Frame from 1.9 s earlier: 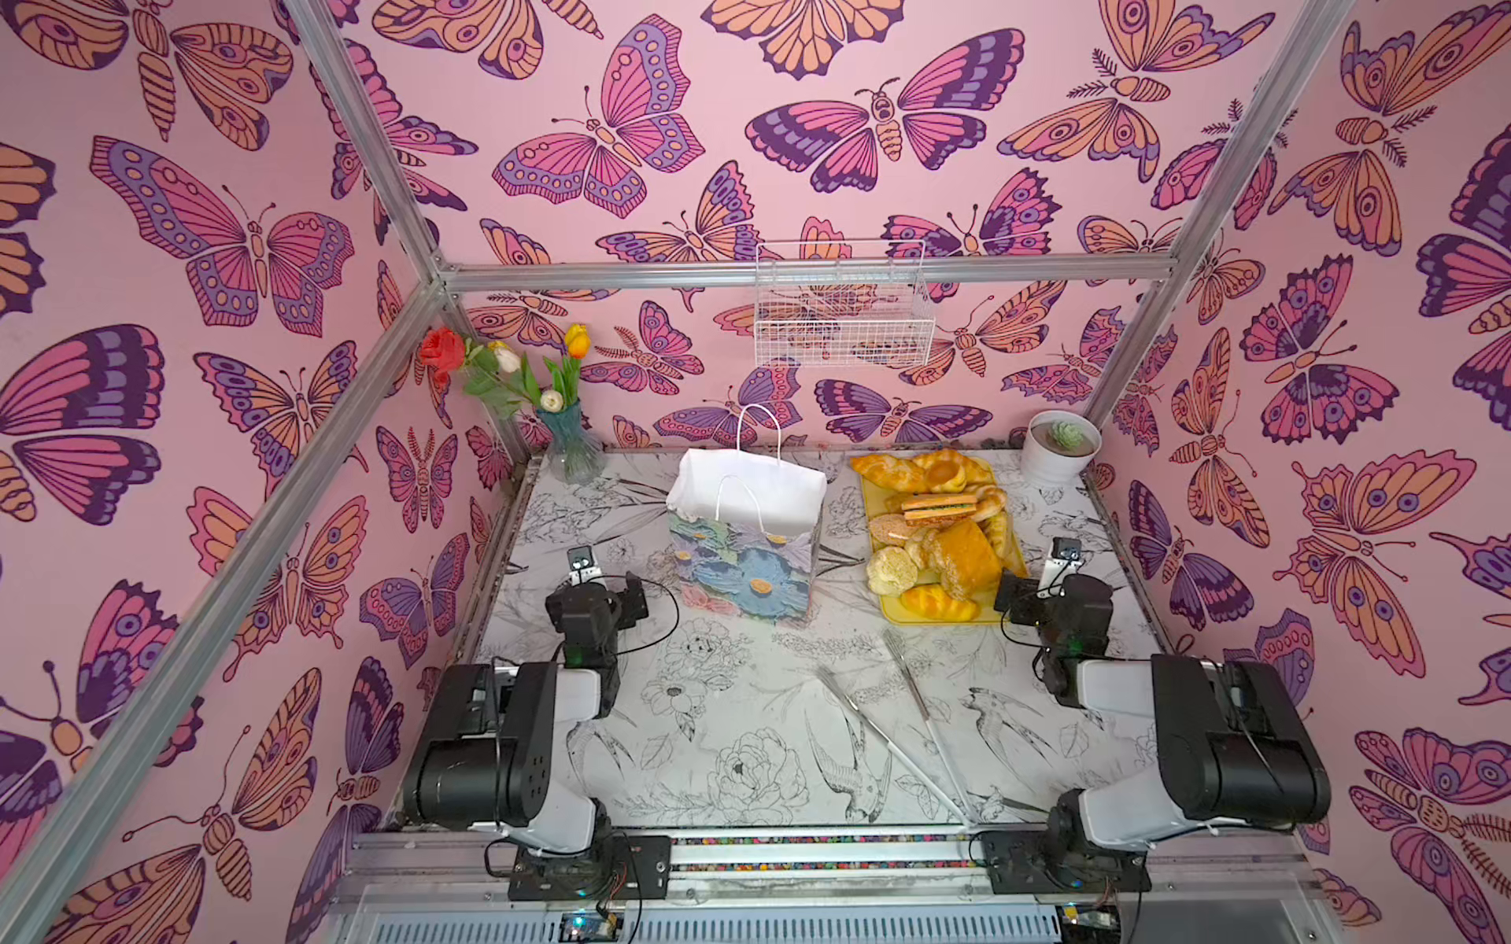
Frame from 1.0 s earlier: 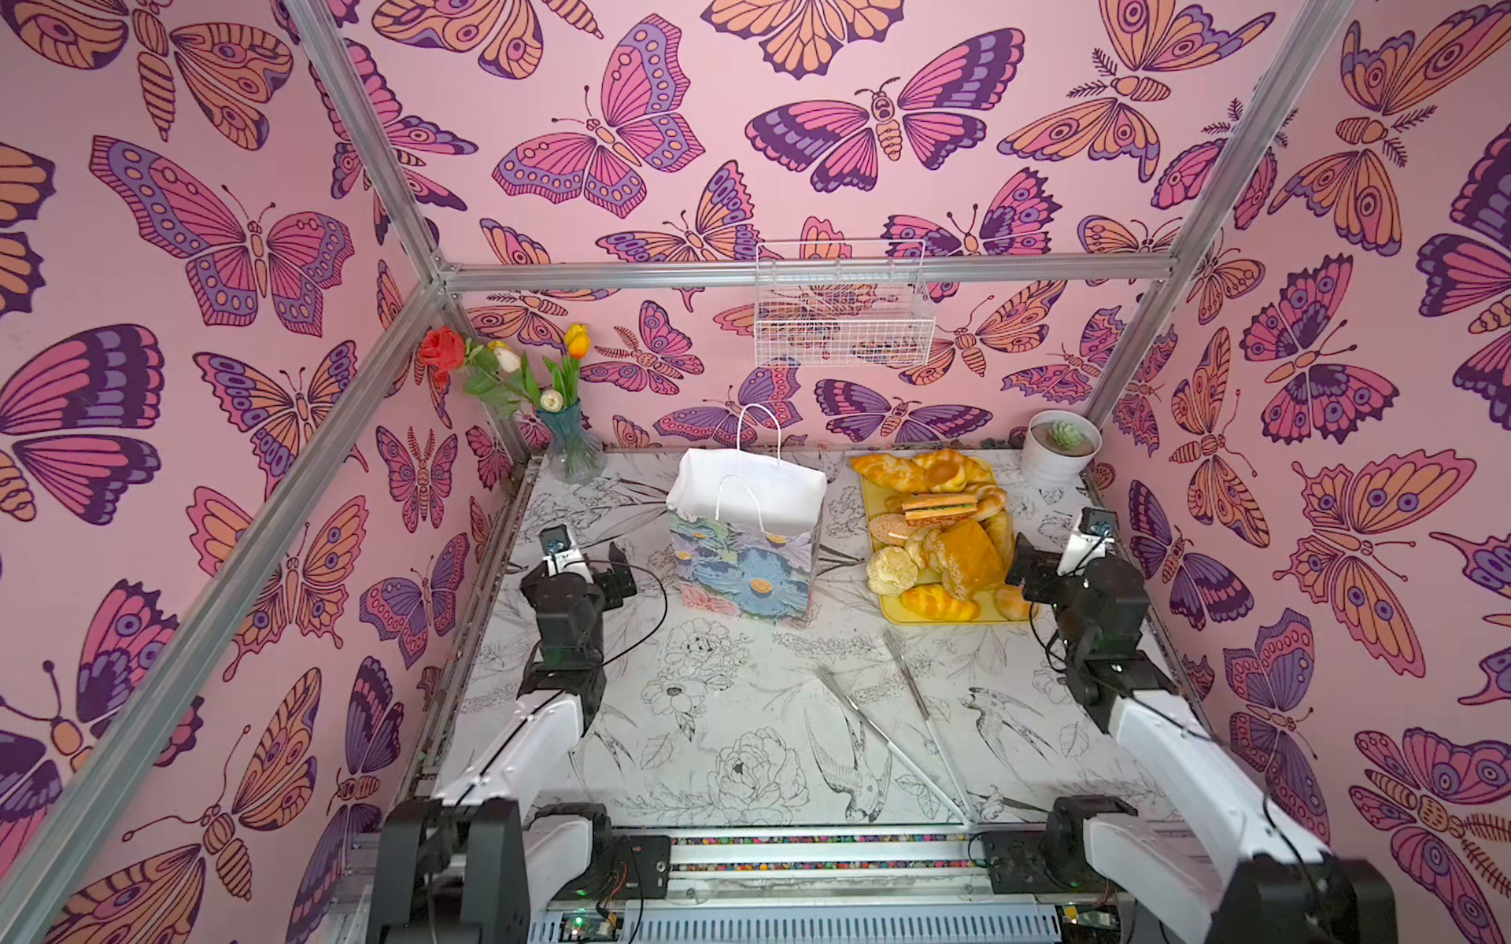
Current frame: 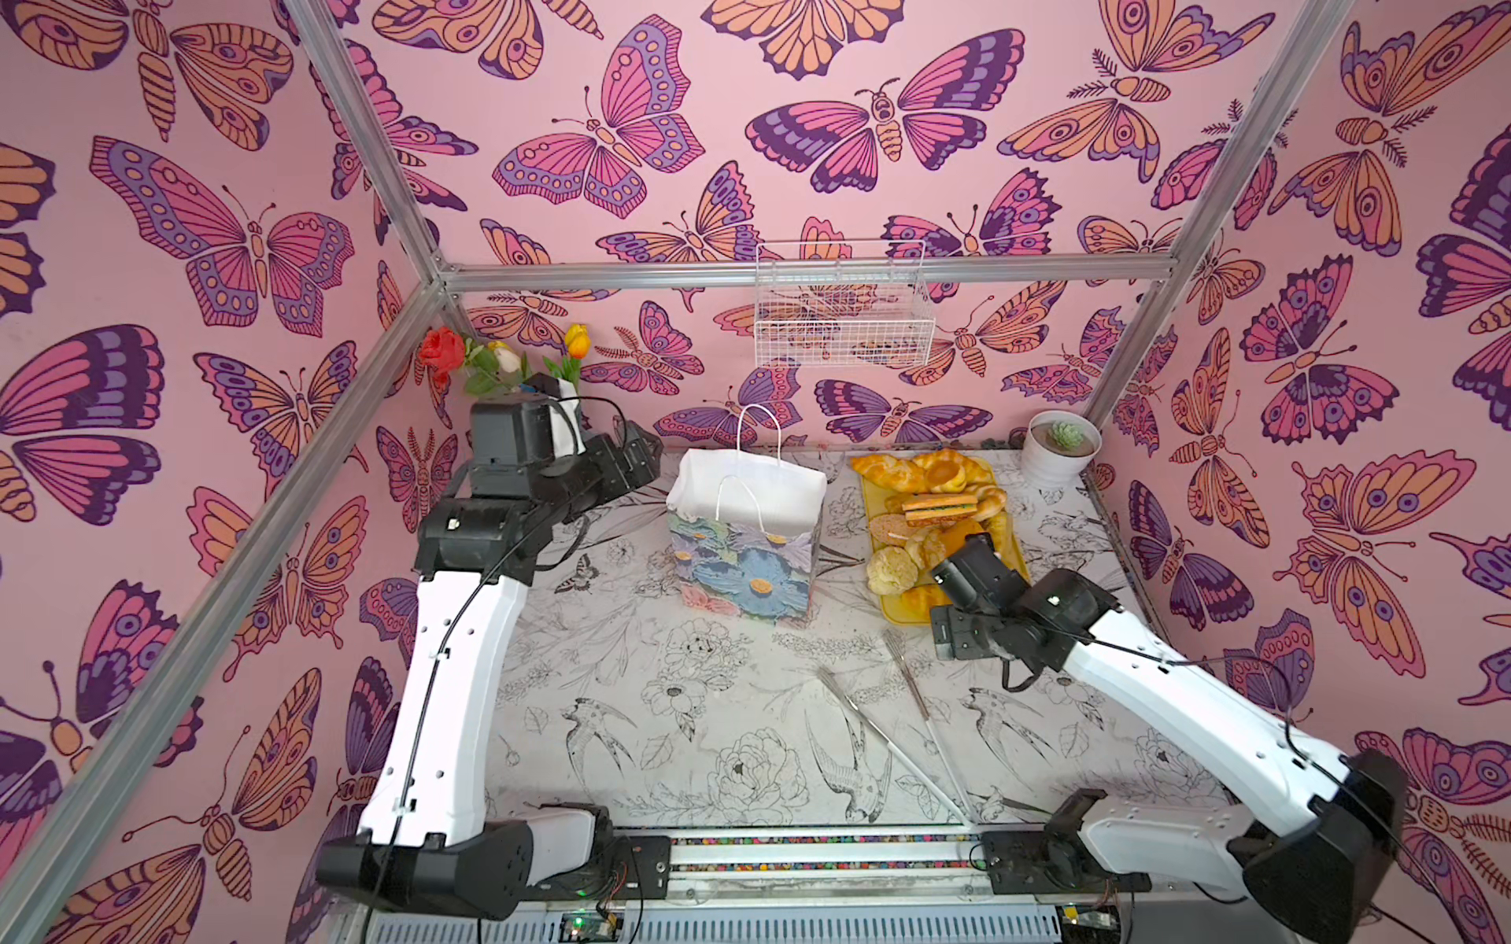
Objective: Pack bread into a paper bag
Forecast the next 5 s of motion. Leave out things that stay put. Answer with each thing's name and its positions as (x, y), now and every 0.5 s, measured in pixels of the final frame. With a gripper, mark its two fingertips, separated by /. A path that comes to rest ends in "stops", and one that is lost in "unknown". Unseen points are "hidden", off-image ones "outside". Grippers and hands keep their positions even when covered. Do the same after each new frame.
metal tongs: (902, 725) (902, 725) (902, 725) (902, 725) (902, 725) (902, 725) (902, 725) (904, 726) (906, 729) (929, 680) (955, 635)
left gripper: (633, 441)/(654, 434) (682, 458)/(689, 439) (694, 484)/(699, 465) (697, 492)/(706, 473) (695, 497)/(704, 481) (689, 497)/(697, 485) stops
right gripper: (937, 623)/(1010, 621) (935, 670)/(1008, 658) (916, 713)/(994, 699) (911, 731)/(986, 717) (910, 744)/(982, 730) (911, 751)/(982, 738) (911, 753)/(980, 743) (915, 751)/(972, 742) (920, 749)/(963, 741) (940, 712)/(980, 705) (959, 683)/(999, 677)

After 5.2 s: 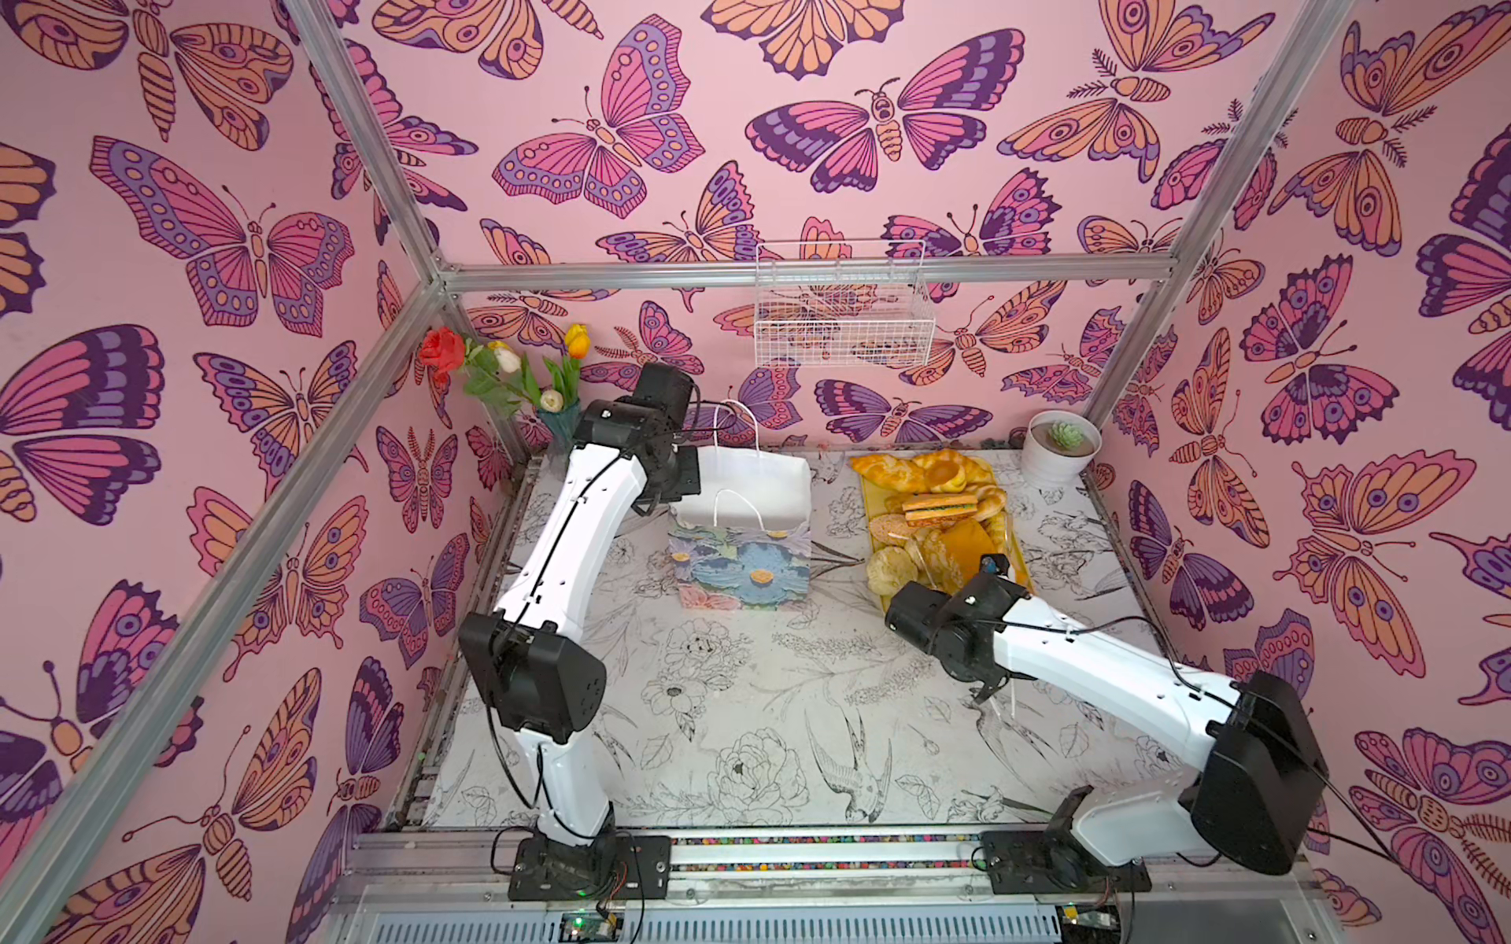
metal tongs: (966, 621) (961, 632) (958, 635) (954, 637) (952, 640) (946, 640) (935, 639) stops
right gripper: (966, 675)/(1006, 670) (961, 680)/(1006, 677) (959, 682)/(1003, 680) (949, 682)/(992, 682) (946, 684)/(1002, 688) (939, 687)/(1012, 697) (925, 687)/(1001, 700) (918, 677)/(993, 696) (898, 677)/(971, 696) (896, 678)/(964, 696) (913, 680)/(966, 693)

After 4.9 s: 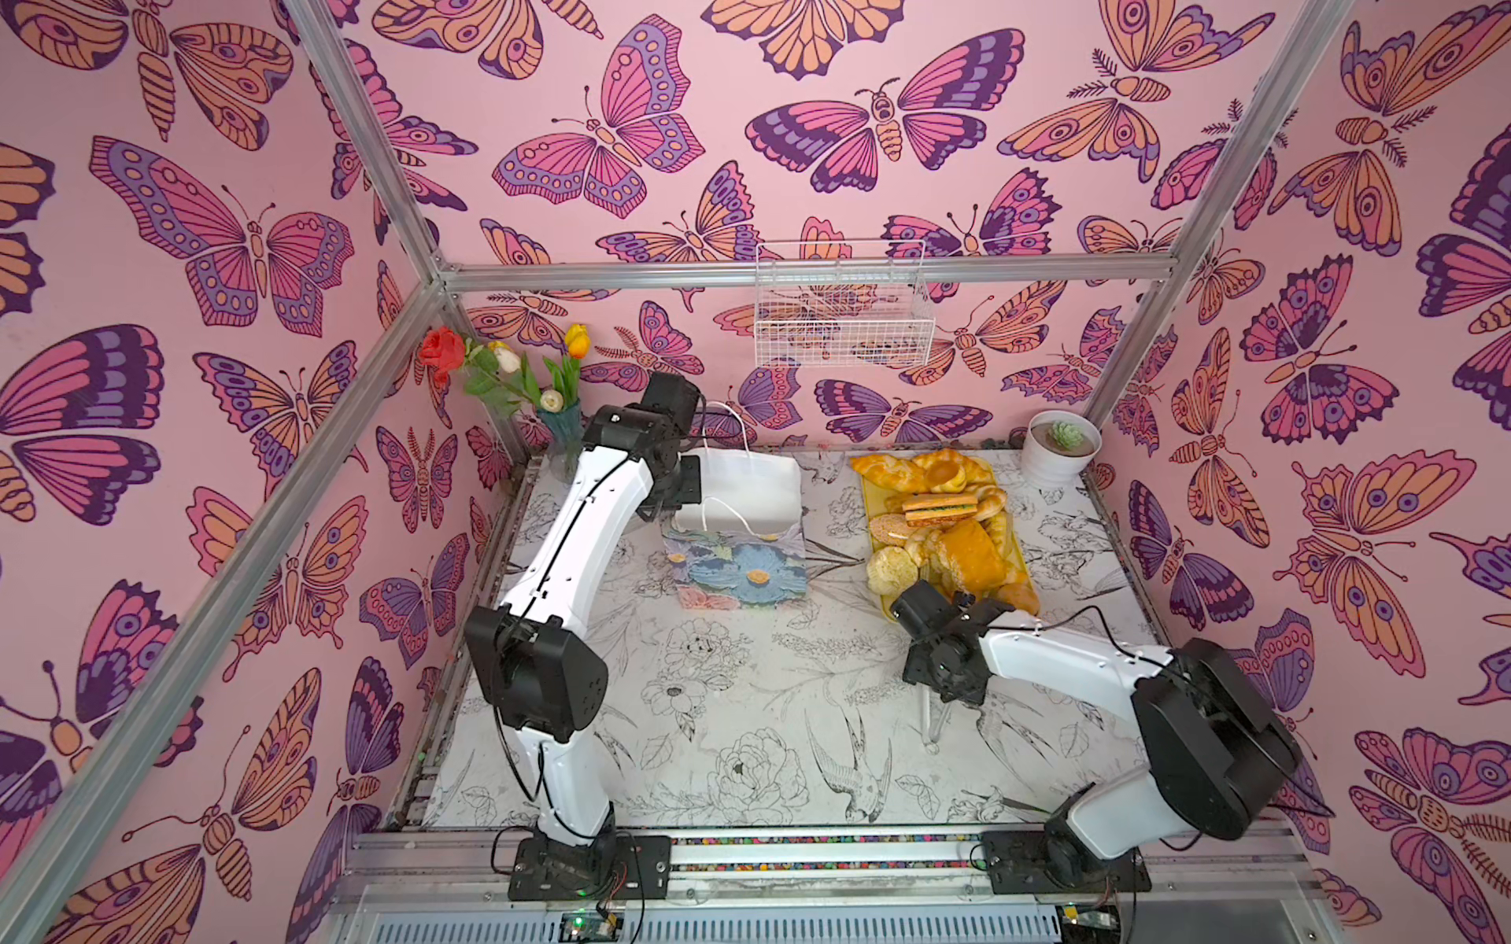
metal tongs: (933, 635) (935, 637) (935, 637) (933, 635) (939, 631) (949, 628) (963, 633) (987, 646) (993, 637) (954, 605) (889, 577)
thick orange bread slice: (968, 557) (968, 557) (968, 557) (968, 557) (968, 556) (968, 552) (977, 553) (992, 550) (979, 523) (915, 482) (829, 454)
right gripper: (911, 680)/(966, 694) (921, 680)/(968, 692) (914, 673)/(959, 684) (914, 673)/(951, 682) (922, 675)/(957, 684) (937, 675)/(970, 682) (953, 682)/(985, 688) (980, 692)/(1010, 696) (986, 677)/(1019, 678) (951, 636)/(986, 631) (892, 604)/(924, 593)

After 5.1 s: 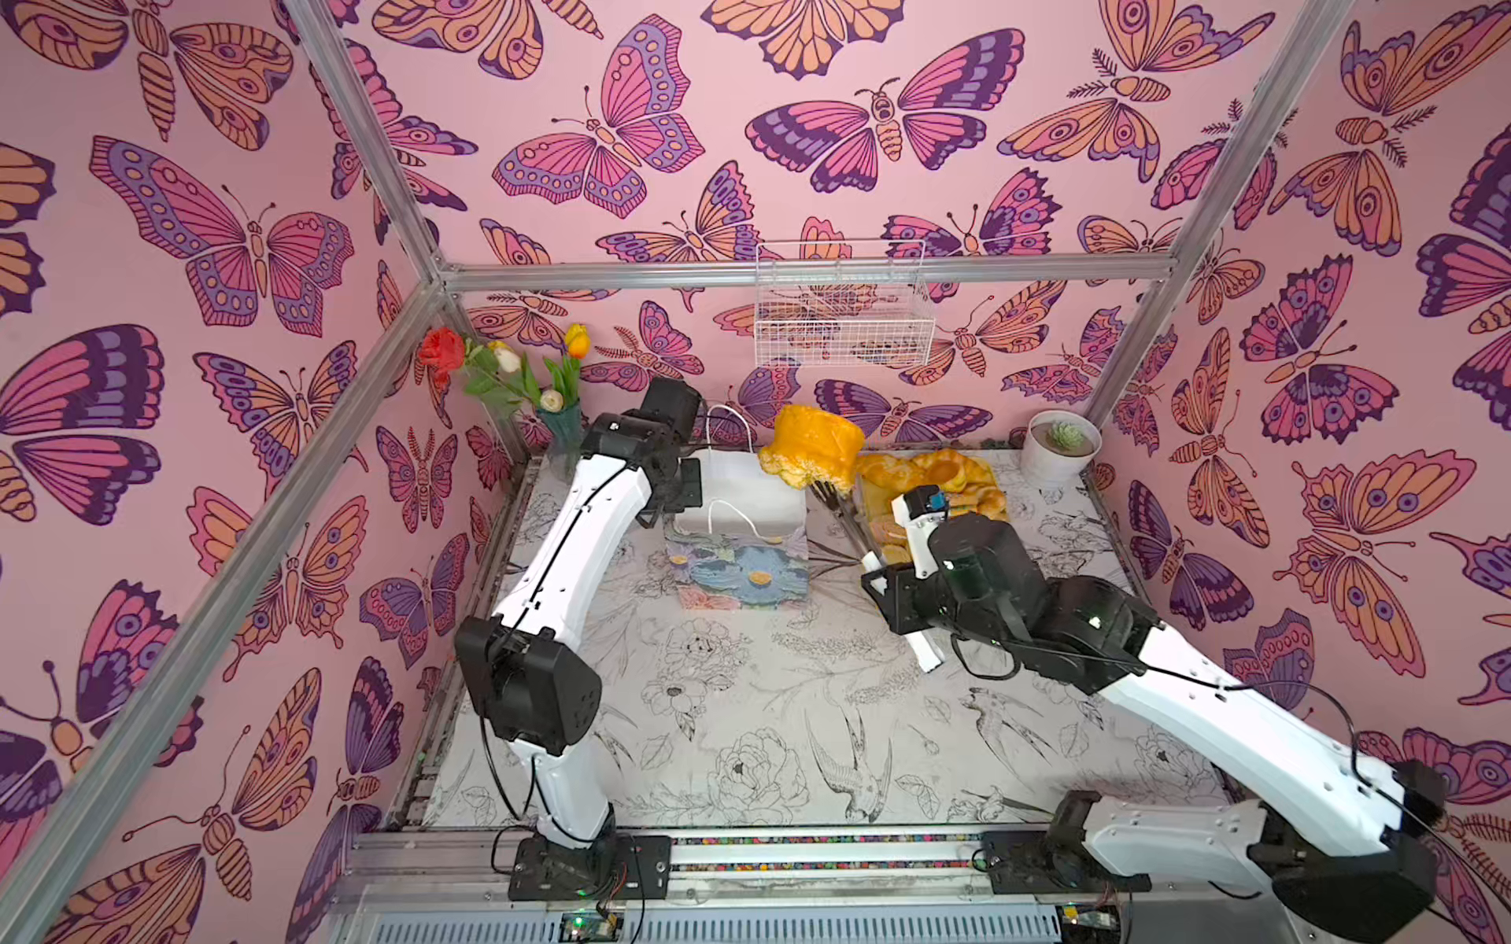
metal tongs: (876, 571) (842, 573) (840, 571) (836, 570) (836, 563) (860, 555) (932, 554) (983, 568) (980, 571) (973, 559) (964, 548)
thick orange bread slice: (812, 448) (778, 454) (776, 452) (771, 459) (758, 472) hidden hidden hidden hidden hidden hidden
right gripper: (881, 597)/(911, 585) (851, 601)/(880, 587) (847, 599)/(877, 585) (842, 597)/(874, 582) (839, 597)/(877, 581) (861, 590)/(900, 577) (925, 590)/(964, 583) (971, 598)/(1006, 600) (966, 583)/(996, 595) (957, 568)/(989, 584) (950, 552)/(979, 573)

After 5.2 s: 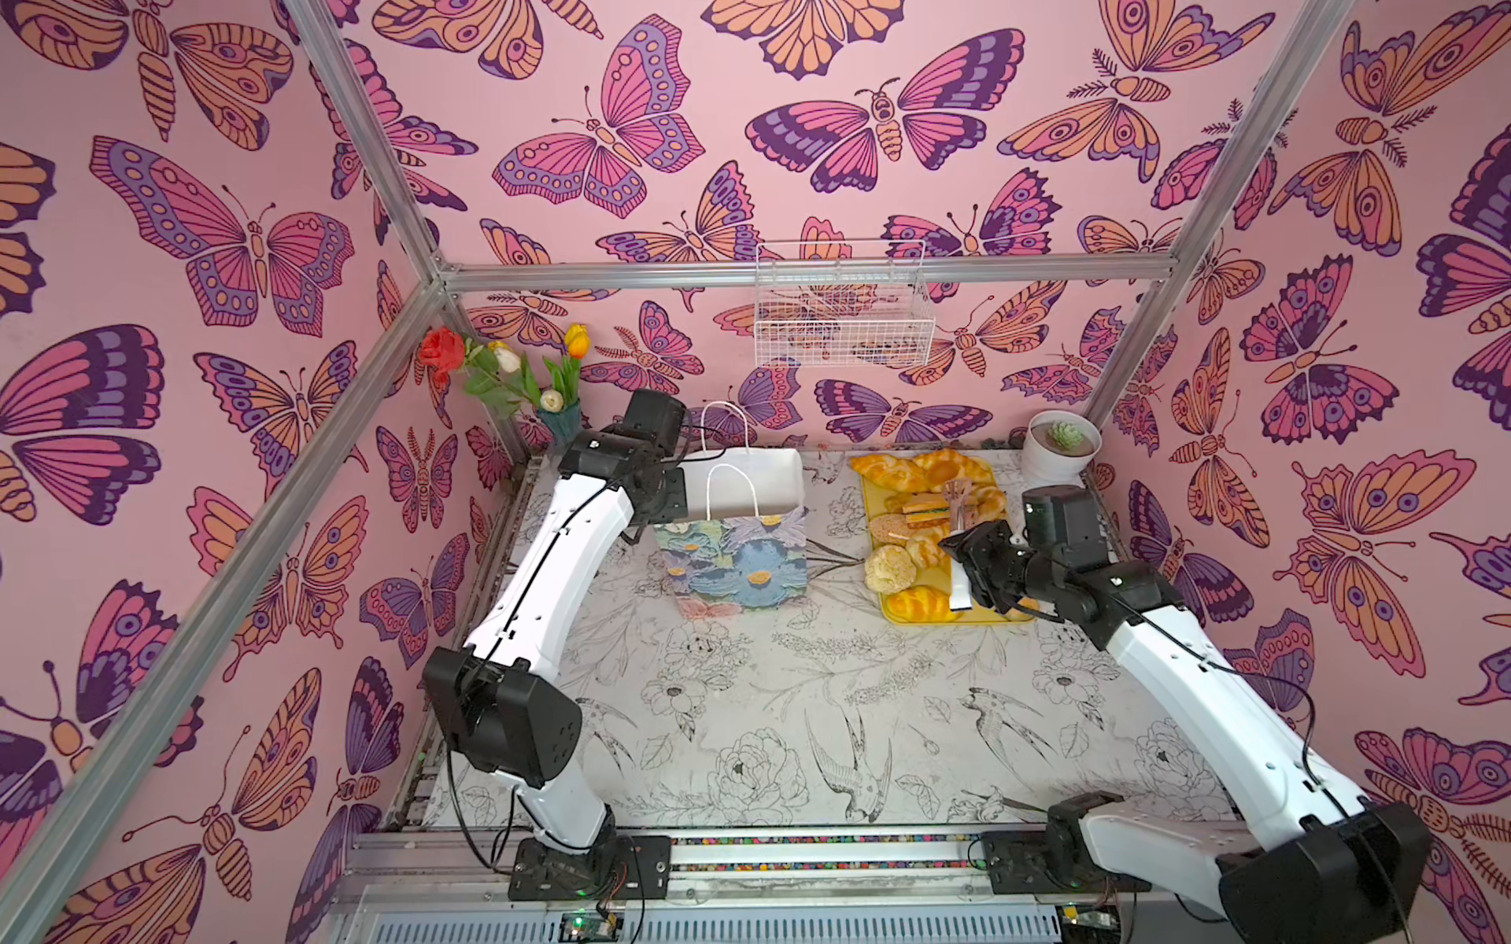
metal tongs: (961, 543) (947, 543) (948, 549) (950, 552) (954, 557) (958, 554) (962, 540) (936, 519) (878, 539) (867, 536) (919, 533)
triangular sandwich: (940, 507) (942, 505) (947, 508) (950, 511) (953, 513) (942, 496) (919, 460) (857, 421) (775, 451) (765, 513) (769, 518)
right gripper: (947, 545)/(975, 569) (931, 543)/(959, 567) (933, 552)/(960, 574) (936, 556)/(963, 577) (940, 560)/(968, 581) (944, 557)/(973, 576) (947, 542)/(979, 558) (926, 527)/(959, 546) (868, 550)/(901, 554) (858, 550)/(895, 552) (905, 546)/(944, 556)

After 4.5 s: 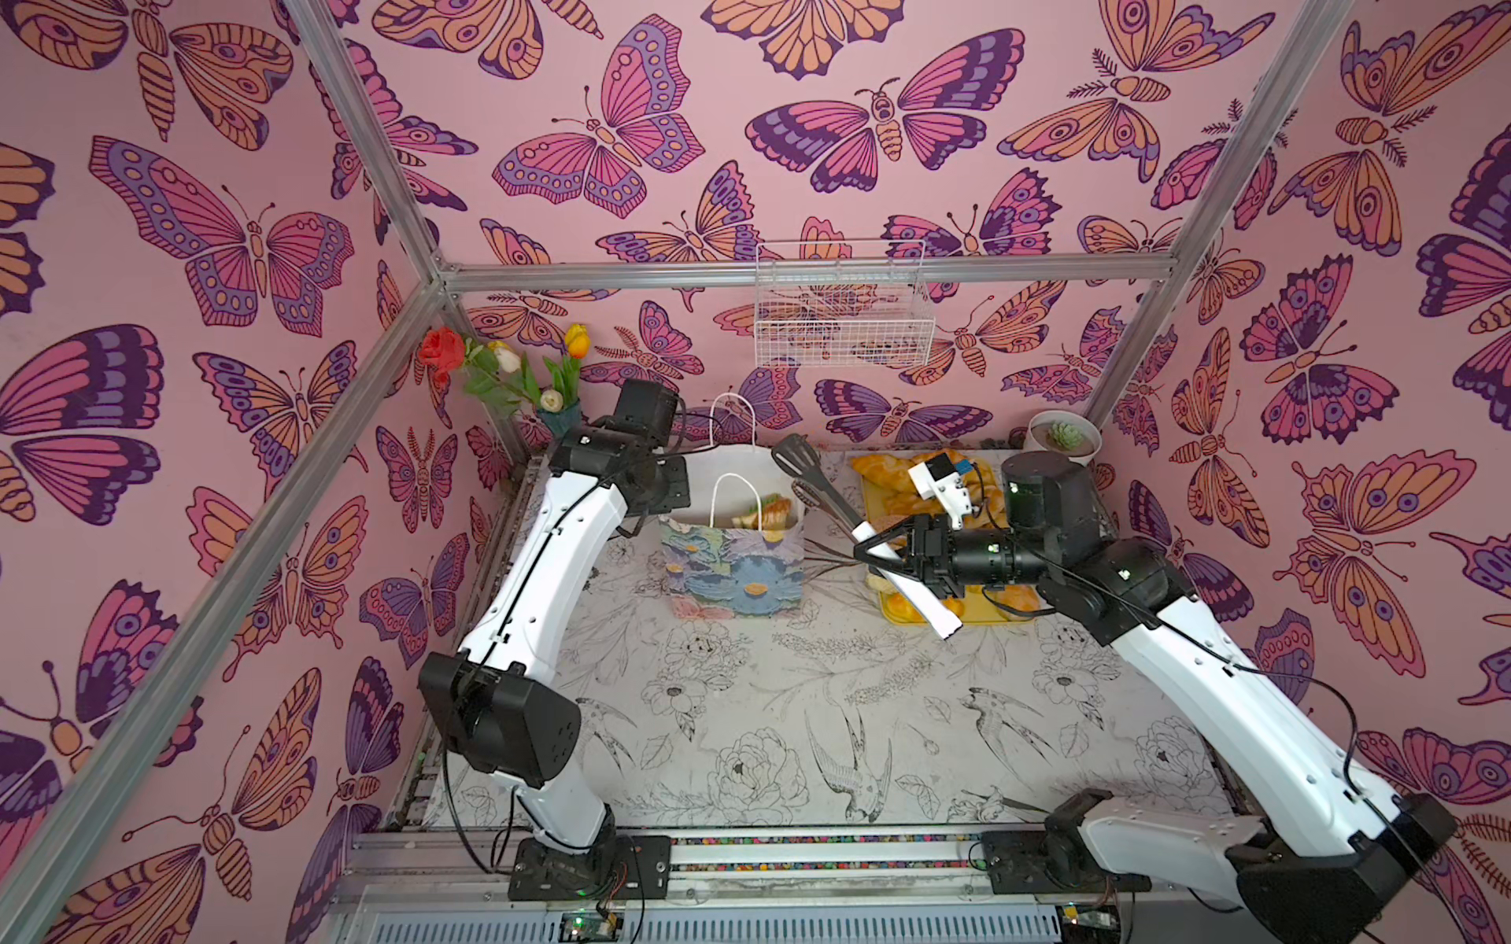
metal tongs: (866, 536) (922, 533) (962, 553) (964, 587) (951, 587) (943, 583) (938, 581) (942, 576) (951, 582) (960, 565) (935, 534)
small golden bread roll: (930, 545) (930, 545) (930, 545) (930, 545) (932, 544) (933, 543) (933, 543) (935, 540) (936, 545) (929, 511) (870, 450)
right gripper: (857, 550)/(895, 552) (909, 545)/(948, 557) (947, 563)/(984, 578) (952, 593)/(984, 608) (937, 592)/(972, 608) (931, 586)/(965, 603) (926, 582)/(960, 598) (930, 578)/(963, 592) (938, 586)/(969, 598) (945, 568)/(977, 580) (922, 540)/(956, 549)

